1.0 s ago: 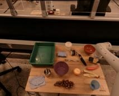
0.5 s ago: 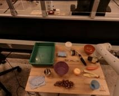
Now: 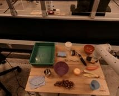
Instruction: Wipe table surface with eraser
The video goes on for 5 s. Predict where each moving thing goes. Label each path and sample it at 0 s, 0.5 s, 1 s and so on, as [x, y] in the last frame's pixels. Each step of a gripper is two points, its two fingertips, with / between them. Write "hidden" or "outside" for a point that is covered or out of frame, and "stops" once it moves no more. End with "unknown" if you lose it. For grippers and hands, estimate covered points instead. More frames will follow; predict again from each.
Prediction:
black eraser: [92, 60] [91, 61] [91, 63] [94, 63] [95, 61] [94, 60] [92, 60] [92, 61] [93, 62] [94, 61] [93, 60]
robot's right gripper: [92, 58]/[92, 57] [91, 59]/[91, 58] [91, 61]/[91, 60] [94, 61]/[94, 60] [95, 60]/[95, 59] [95, 59]/[95, 58] [92, 59]/[92, 58] [92, 60]/[92, 59] [93, 61]/[93, 60] [95, 60]/[95, 59] [93, 58]/[93, 58]

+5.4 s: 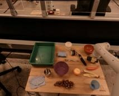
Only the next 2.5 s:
robot's right gripper: [92, 58]/[93, 57] [93, 59]/[94, 58] [93, 59]/[93, 58] [92, 62]/[93, 56] [91, 63]/[93, 54] [92, 63]/[93, 53]

